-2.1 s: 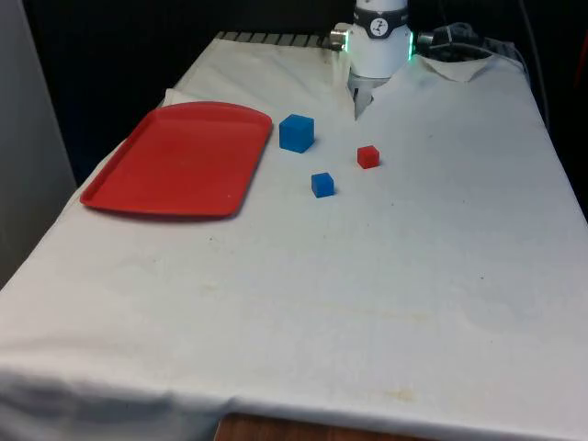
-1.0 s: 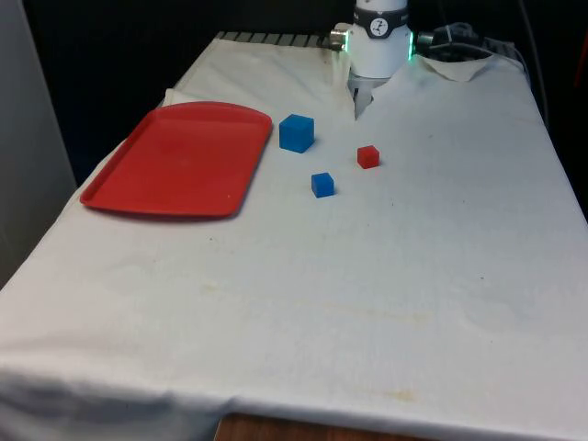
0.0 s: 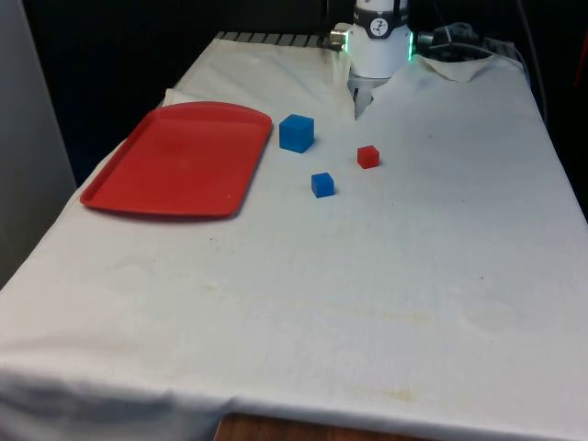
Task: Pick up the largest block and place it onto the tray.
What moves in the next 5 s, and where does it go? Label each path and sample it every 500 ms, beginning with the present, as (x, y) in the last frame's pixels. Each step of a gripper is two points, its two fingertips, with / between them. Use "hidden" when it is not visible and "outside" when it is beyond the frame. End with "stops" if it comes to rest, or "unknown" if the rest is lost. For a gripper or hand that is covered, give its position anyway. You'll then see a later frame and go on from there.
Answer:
gripper: (324, 19)/(396, 20) (310, 36)/(378, 40) (296, 51)/(359, 56) (283, 65)/(343, 70) (275, 77)/(331, 82) (274, 88)/(327, 95) (274, 98)/(324, 108) (275, 103)/(323, 115) (272, 107)/(318, 121) (269, 112)/(313, 127) (266, 116)/(308, 133)

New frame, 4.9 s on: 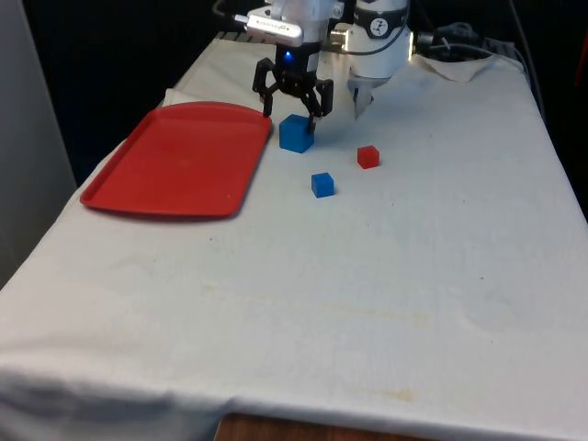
large blue block: (297, 133) (296, 133) (286, 131) (284, 132) (281, 127) (276, 126) (266, 126) (253, 127) (242, 128) (227, 129) (202, 136)
gripper: (266, 116)/(309, 132) (266, 118)/(307, 137) (274, 122)/(299, 138) (272, 122)/(297, 139) (268, 117)/(294, 134) (262, 117)/(290, 133) (253, 117)/(281, 134) (240, 118)/(267, 135) (228, 119)/(254, 137) (213, 120)/(239, 138) (188, 126)/(214, 145)

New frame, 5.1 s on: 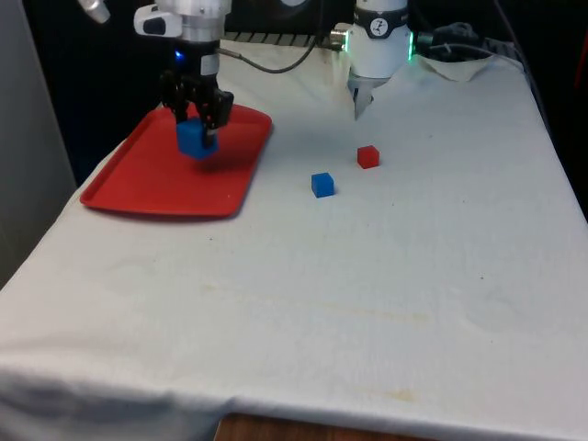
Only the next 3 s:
large blue block: (197, 138) (182, 145) (183, 152) (187, 155) stops
gripper: (183, 128)/(209, 147) (168, 135)/(193, 153) (169, 141)/(194, 157) (172, 144)/(197, 161) (164, 137)/(195, 152) (156, 129)/(194, 143) (149, 121)/(192, 134)

